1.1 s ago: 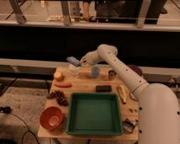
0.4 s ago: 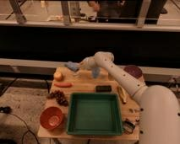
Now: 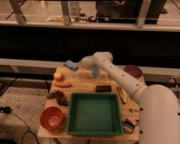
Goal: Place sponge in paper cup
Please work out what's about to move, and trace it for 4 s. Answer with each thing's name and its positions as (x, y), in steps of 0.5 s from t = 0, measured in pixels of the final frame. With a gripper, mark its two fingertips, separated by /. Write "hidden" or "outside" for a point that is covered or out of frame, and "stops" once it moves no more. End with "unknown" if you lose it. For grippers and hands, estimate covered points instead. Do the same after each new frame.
robot's right gripper: (78, 65)/(78, 64) (78, 64)/(77, 63) (78, 65)/(78, 64) (79, 64)/(78, 63) (80, 64)/(79, 63) (80, 64)/(79, 63) (81, 65)/(78, 62) (83, 69)/(74, 59) (83, 70)/(73, 58)

